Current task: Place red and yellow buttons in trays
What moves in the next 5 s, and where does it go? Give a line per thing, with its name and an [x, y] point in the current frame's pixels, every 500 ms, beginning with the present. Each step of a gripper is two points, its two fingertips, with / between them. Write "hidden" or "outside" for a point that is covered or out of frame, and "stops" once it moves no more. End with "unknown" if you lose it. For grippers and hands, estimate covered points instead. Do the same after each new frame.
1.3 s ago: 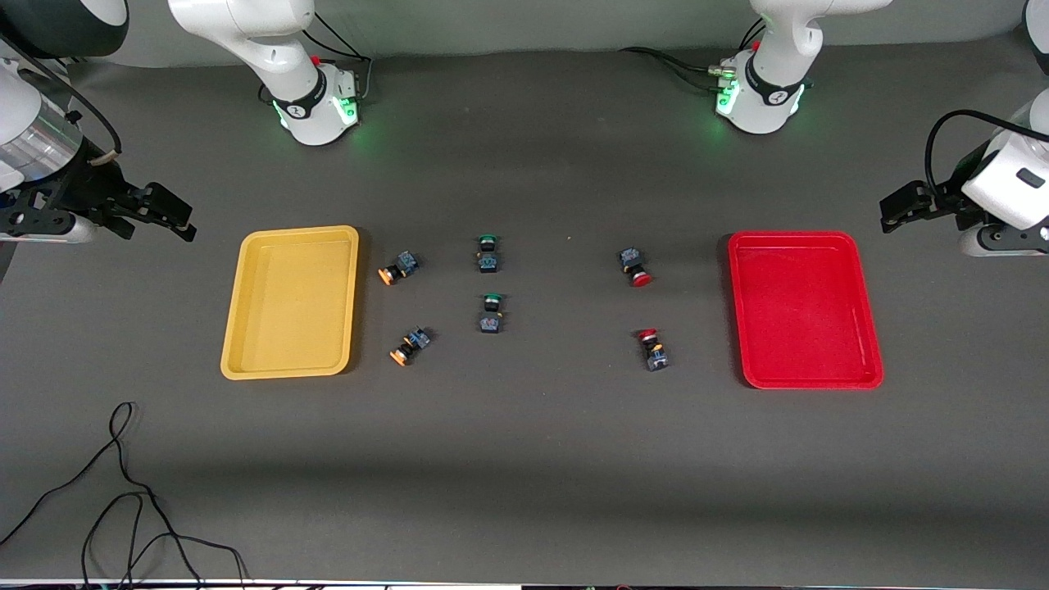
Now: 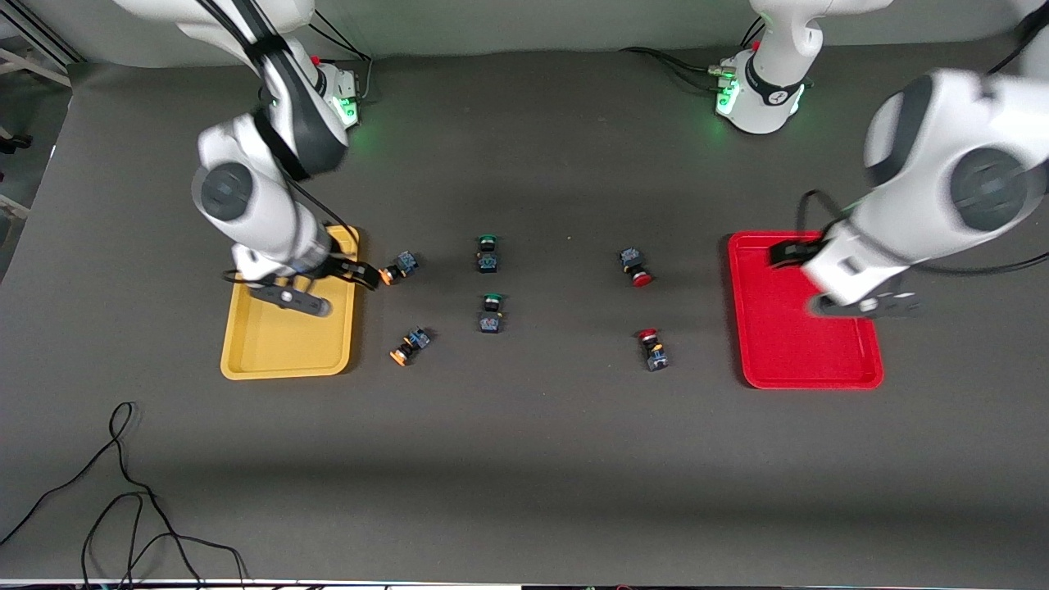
yellow push button: [397, 269] [397, 269] [397, 269] [395, 267] [389, 261] [308, 263] [291, 269] [300, 274] [300, 274] hidden hidden
yellow push button: [410, 346] [410, 346] [410, 346] [410, 346] [410, 346] [410, 346] [410, 346] [410, 346] [410, 346] [409, 345] [386, 340]
red push button: [634, 267] hidden hidden hidden hidden [728, 198] [762, 220] [793, 248] [780, 263] stops
robot's left gripper: [775, 265]/[834, 265] [630, 277]/[678, 272] [614, 269]/[656, 265] [614, 275]/[649, 270] [628, 278]/[645, 275] [685, 237]/[707, 231] [811, 230]/[835, 225] [782, 264]/[801, 260] [773, 275]/[793, 271] [788, 259]/[837, 249] [754, 263]/[813, 255]
robot's right gripper: [331, 274]/[373, 286] [368, 264]/[403, 283] [377, 256]/[407, 278] [393, 264]/[413, 280] [391, 257]/[405, 266] [293, 262]/[307, 271] [294, 269]/[307, 277] [274, 275]/[306, 294] [353, 308]/[387, 331] [395, 329]/[425, 351] [391, 344]/[402, 352]

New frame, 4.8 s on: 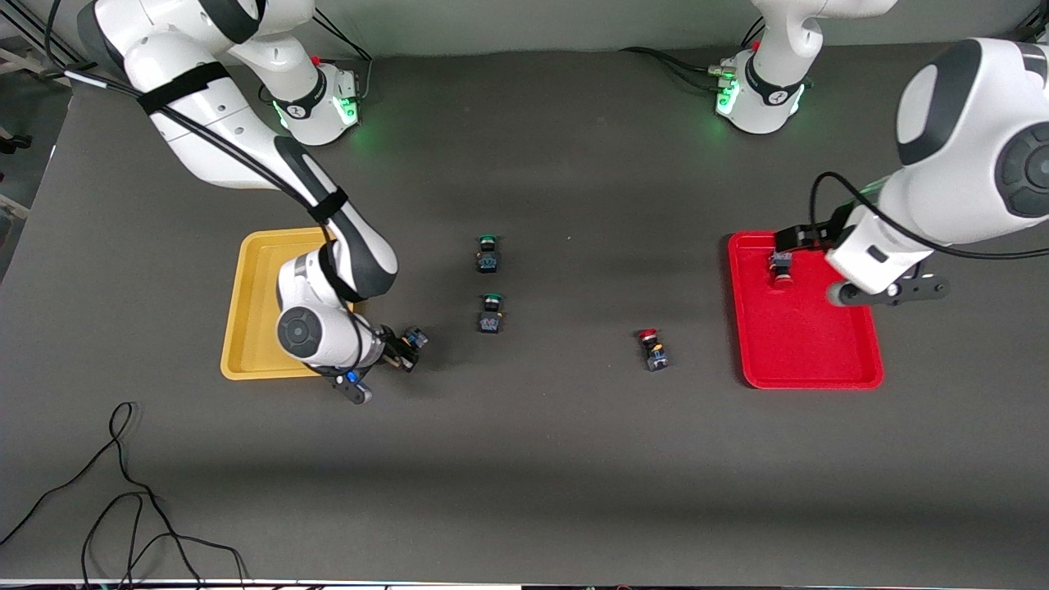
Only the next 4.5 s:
yellow push button: [408, 344] [345, 332] [294, 324] [300, 331] [306, 337] stops
red push button: [652, 349] [652, 349] [652, 349] [652, 349] [652, 349] [681, 297] [808, 269] [810, 313] [800, 316] [798, 316]
robot's left gripper: [785, 247]/[843, 241] [682, 309]/[734, 297] [636, 345]/[679, 333] [633, 354]/[667, 343] [642, 347]/[656, 342] [673, 300]/[689, 294] [794, 261]/[812, 257] [797, 304]/[813, 302] [793, 306]/[830, 300] [826, 285]/[883, 279]
robot's right gripper: [399, 343]/[413, 354] [349, 329]/[361, 339] [285, 325]/[296, 332] [291, 329]/[303, 337] [220, 303]/[257, 324] [127, 235]/[179, 238] [129, 241]/[186, 238] stops

